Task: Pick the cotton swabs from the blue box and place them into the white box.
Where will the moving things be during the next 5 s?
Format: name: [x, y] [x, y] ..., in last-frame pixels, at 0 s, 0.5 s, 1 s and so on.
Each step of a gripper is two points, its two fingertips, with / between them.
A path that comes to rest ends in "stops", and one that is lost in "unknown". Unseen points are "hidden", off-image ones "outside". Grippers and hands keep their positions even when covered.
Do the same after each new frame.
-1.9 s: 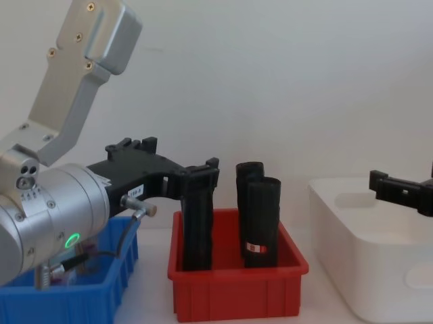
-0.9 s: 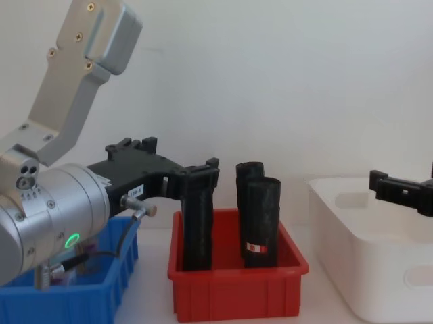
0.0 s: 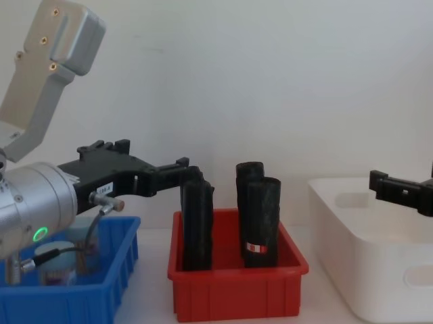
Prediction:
cotton swab jar with light blue lid: [58, 272] [58, 272] [58, 272] [58, 272] [58, 272] [58, 272] [60, 271] [62, 271] [66, 259] [77, 221] [108, 183]
left gripper: [185, 163]/[124, 146] [147, 185]/[90, 171] [109, 206]/[56, 196] [95, 220]/[44, 211] [87, 234]/[37, 223] [81, 243]/[35, 233] [80, 248]/[39, 239] [79, 252]/[42, 244] [81, 242]/[48, 234] [93, 203]/[61, 194] [124, 164]/[92, 152]

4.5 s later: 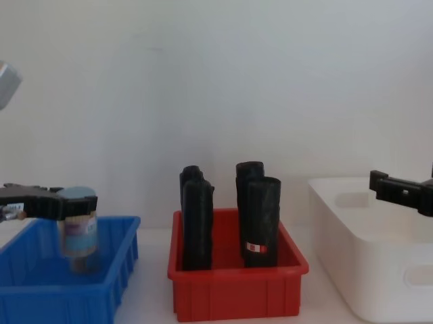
cotton swab jar with light blue lid: [77, 221] [108, 183] [155, 159] [203, 151] [226, 147] [232, 146] stops
left gripper: [93, 203]/[61, 194] [124, 164]/[92, 152] [168, 137]/[140, 126] [217, 125]/[191, 114] [240, 119]/[214, 108] [246, 117]/[221, 106] stops
right gripper: [373, 180]/[432, 169] [373, 180]/[432, 169] [373, 180]/[432, 169] [373, 180]/[432, 169] [355, 182]/[415, 169] [325, 184]/[379, 164] [297, 175]/[344, 148] [273, 170]/[317, 142] [250, 170]/[292, 141] [231, 182]/[271, 153] [225, 165]/[257, 145]

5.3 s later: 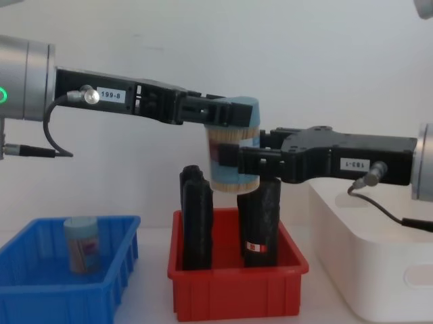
cotton swab jar with light blue lid: [233, 145] [233, 144] [234, 142] [285, 149] [336, 155] [386, 162] [423, 187] hidden hidden hidden hidden
right gripper: [222, 155]/[249, 140] [222, 154]/[249, 139] [223, 153]/[250, 138] [272, 158]/[300, 145] [322, 163]/[351, 152] [371, 169]/[402, 159] [418, 187]/[426, 178] [426, 195]/[432, 186] [421, 199]/[432, 190] [411, 175]/[432, 166] [408, 164]/[432, 155]

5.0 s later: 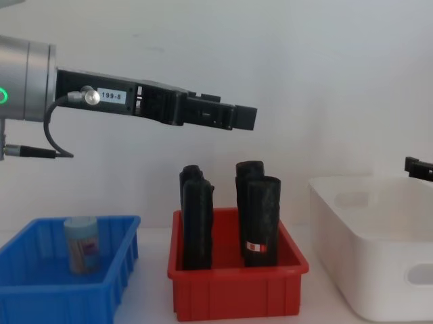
left gripper: [253, 119]/[218, 104] [253, 132]/[214, 114] [247, 145]/[202, 125] [241, 157]/[190, 135] [231, 162]/[175, 140] [219, 164]/[158, 143] [215, 164]/[152, 144] stops
right gripper: [408, 164]/[432, 155] [401, 169]/[432, 161] [389, 175]/[432, 165] [378, 180]/[432, 169] [373, 180]/[432, 169] [373, 180]/[432, 169] [371, 182]/[432, 171] [350, 189]/[408, 175] [314, 202]/[366, 183] [276, 215]/[321, 192] [249, 220]/[292, 198]

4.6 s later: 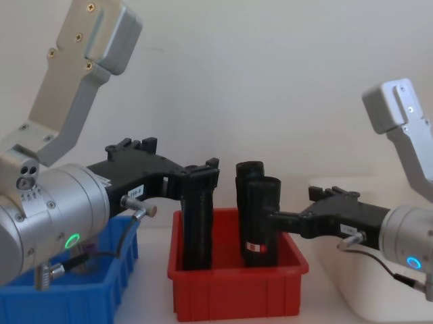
black bag roll with red label: [262, 230] [262, 230] [262, 230] [258, 220] [259, 203] [279, 156] [311, 148] [349, 166] [388, 184] [406, 236] [421, 278]
right gripper: [269, 218]/[313, 194] [244, 221]/[287, 198] [237, 217]/[277, 199] [239, 206]/[272, 192] [245, 187]/[272, 177] [266, 142]/[294, 131] [296, 126]/[326, 114] [333, 128]/[366, 116] [369, 131]/[405, 119] [368, 131]/[413, 120] [366, 131]/[419, 120]

